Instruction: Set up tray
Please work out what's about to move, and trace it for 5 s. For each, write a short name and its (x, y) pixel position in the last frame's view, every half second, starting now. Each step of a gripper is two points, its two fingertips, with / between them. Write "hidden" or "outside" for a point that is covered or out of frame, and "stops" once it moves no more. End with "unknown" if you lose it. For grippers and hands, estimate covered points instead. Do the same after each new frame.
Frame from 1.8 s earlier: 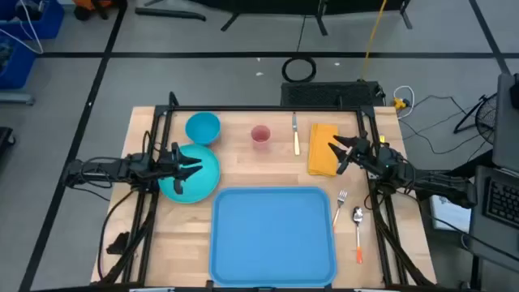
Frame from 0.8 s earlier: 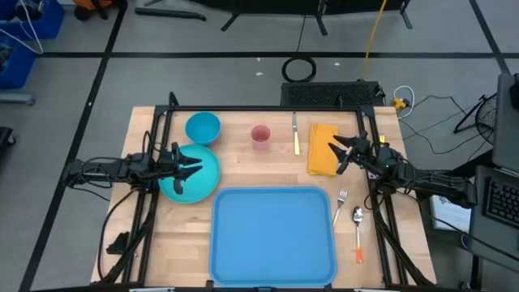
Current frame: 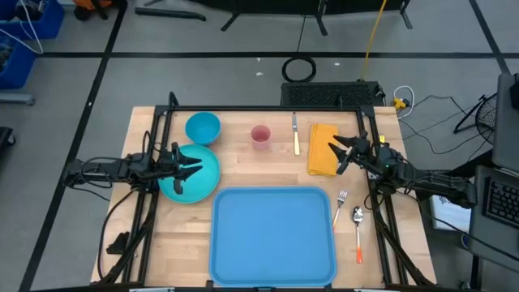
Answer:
pink cup: (260, 137) (260, 137) (260, 137) (260, 137) (260, 137) (260, 137) (260, 137) (261, 139) (261, 140) (237, 178) (235, 190)
robot's left gripper: (202, 161)/(203, 166) (202, 161)/(203, 166) (202, 161)/(203, 166) (197, 147)/(199, 152) (213, 129)/(217, 132) (239, 116)/(242, 118) (249, 124)/(253, 126) (251, 127)/(254, 130) (257, 130)/(257, 130) (235, 166)/(235, 166) (227, 185)/(227, 185)

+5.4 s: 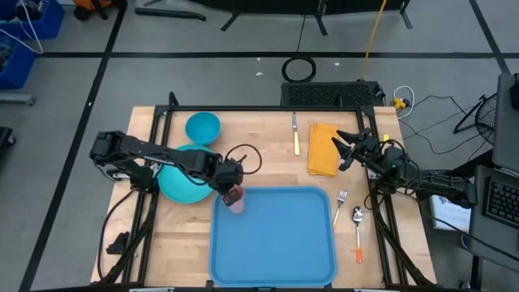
teal plate: (189, 174) (189, 174) (189, 174) (189, 174) (189, 173) (189, 173) (209, 173) (228, 173) (248, 194) (262, 237) (254, 242)
robot's left gripper: (228, 186)/(229, 187) (227, 183)/(231, 189) (226, 181)/(229, 188) (202, 180)/(207, 186) (198, 191)/(202, 197) (198, 192)/(203, 197) (206, 197)/(206, 197) (214, 186)/(214, 186) (270, 229)/(270, 229) (262, 269)/(262, 269) (251, 269)/(251, 269)

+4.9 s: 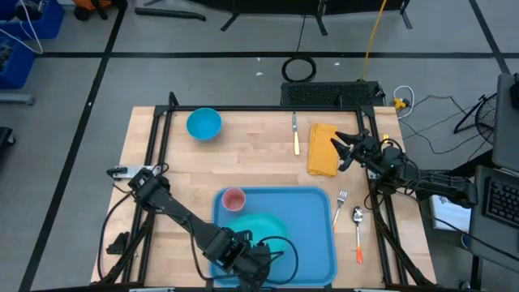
blue bowl: (204, 124) (204, 124) (204, 124) (204, 124) (204, 124) (204, 124) (204, 124) (205, 126) (214, 142) (231, 189) (240, 237)
robot's left gripper: (254, 268)/(254, 269) (255, 276)/(255, 277) (251, 277)/(252, 284) (264, 261)/(264, 270) (210, 154)/(216, 159) (179, 134)/(185, 134) (184, 129)/(190, 128) (186, 130)/(191, 129) (197, 128)/(197, 128) (220, 176)/(220, 176) (232, 230)/(232, 230)

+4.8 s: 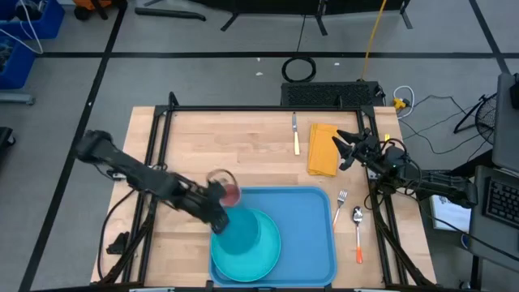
blue bowl: (237, 230) (244, 247) stops
robot's left gripper: (227, 213)/(227, 213) (233, 231)/(233, 231) (228, 228)/(231, 230) (238, 195)/(241, 203) (215, 173)/(216, 177) (213, 170)/(214, 175) stops
robot's right gripper: (334, 137)/(338, 131) (333, 137)/(337, 132) (333, 137)/(337, 132) (334, 137)/(338, 131) (332, 145)/(335, 138) (338, 146)/(344, 142) (332, 159)/(339, 156) (330, 168)/(336, 165) (324, 165)/(330, 163) (319, 159)/(325, 157) (320, 161)/(323, 161)

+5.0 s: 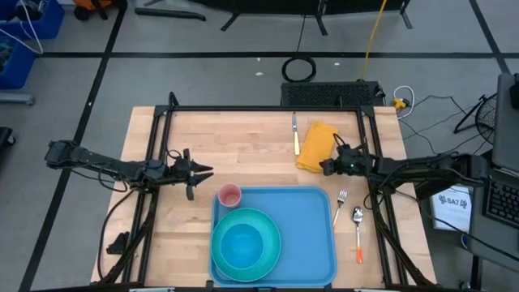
folded yellow napkin: (317, 148) (311, 153) (311, 184) (310, 214) (309, 238) stops
robot's right gripper: (320, 161)/(323, 161) (311, 161)/(311, 161) (309, 197)/(309, 197) (315, 231)/(315, 231) (318, 250)/(318, 250) (318, 248)/(318, 247) (314, 248)/(318, 243) (323, 218)/(329, 213) (338, 193)/(345, 189) (343, 192)/(350, 187) (340, 195)/(346, 190)

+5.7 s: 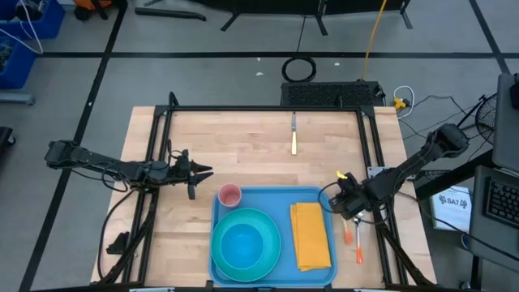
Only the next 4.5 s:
fork with orange handle: (344, 218) (344, 219) (344, 219) (337, 217) (324, 213) (314, 220) (305, 233) stops
robot's right gripper: (338, 197)/(344, 193) (334, 214)/(340, 211) (340, 217)/(345, 214) (341, 210)/(341, 210) (326, 201)/(326, 201) (305, 224)/(305, 224) (301, 233)/(301, 233) (302, 229)/(302, 229) (300, 230)/(304, 228) (344, 230)/(346, 229)

